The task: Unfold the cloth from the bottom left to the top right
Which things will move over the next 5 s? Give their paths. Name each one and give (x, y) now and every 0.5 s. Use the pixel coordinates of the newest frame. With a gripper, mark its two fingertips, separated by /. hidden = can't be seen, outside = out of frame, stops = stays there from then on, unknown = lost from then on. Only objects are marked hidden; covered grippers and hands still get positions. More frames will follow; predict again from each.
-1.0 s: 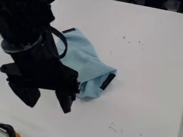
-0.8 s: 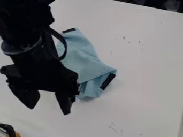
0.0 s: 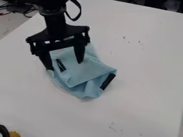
light blue cloth: (79, 65) (79, 65) (79, 65) (79, 65) (79, 65) (79, 65) (79, 65) (80, 64) (82, 62) (86, 60) (94, 62)
black robot gripper: (51, 71)/(80, 63) (54, 64)/(78, 57) (53, 65)/(74, 58) (54, 68)/(72, 62) (54, 70)/(69, 65) (56, 70)/(65, 67) (64, 62)/(67, 62) (76, 47)/(79, 47) (88, 32)/(91, 32) (111, 32)/(114, 32) (131, 36)/(134, 36)

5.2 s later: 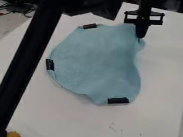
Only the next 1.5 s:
light blue cloth: (98, 62) (102, 64) (103, 64) (104, 64)
black robot gripper: (139, 38)/(142, 38) (142, 44)/(148, 45) (139, 41)/(156, 41) (137, 30)/(160, 29)

